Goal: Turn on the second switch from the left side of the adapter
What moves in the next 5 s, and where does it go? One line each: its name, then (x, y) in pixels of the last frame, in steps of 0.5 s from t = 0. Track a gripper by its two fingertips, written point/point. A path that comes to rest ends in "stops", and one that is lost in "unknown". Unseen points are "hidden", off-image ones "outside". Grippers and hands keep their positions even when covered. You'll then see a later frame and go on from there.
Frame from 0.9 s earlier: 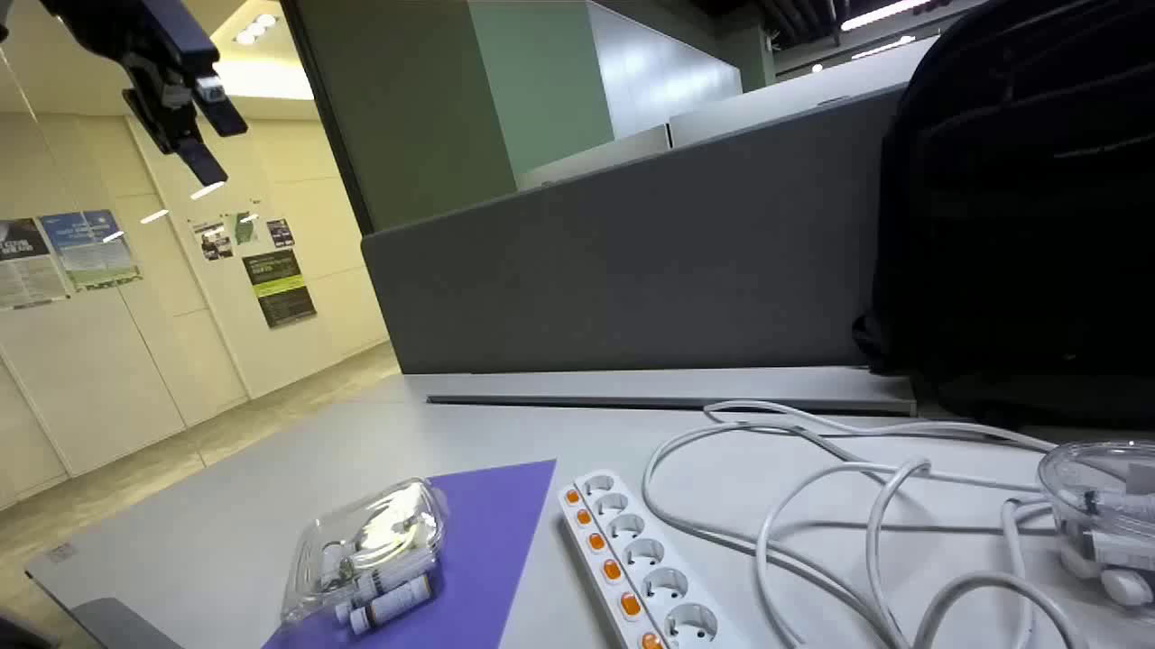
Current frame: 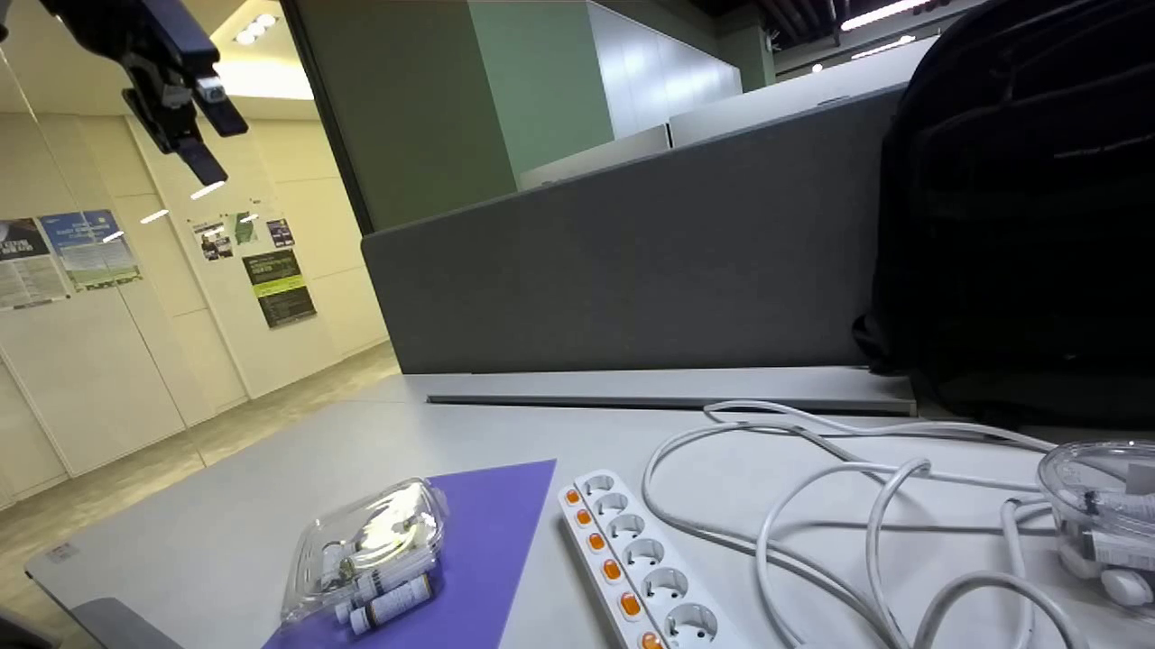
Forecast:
gripper: (237, 131)/(218, 176) (307, 157)/(289, 186) (411, 221)/(388, 239) (489, 300)/(460, 304) (513, 338)/(483, 335) (535, 358)/(509, 349) (558, 419)/(549, 412) (564, 467)/(563, 466) (570, 478)/(570, 477) (574, 503)/(573, 503) (576, 508)/(575, 508)

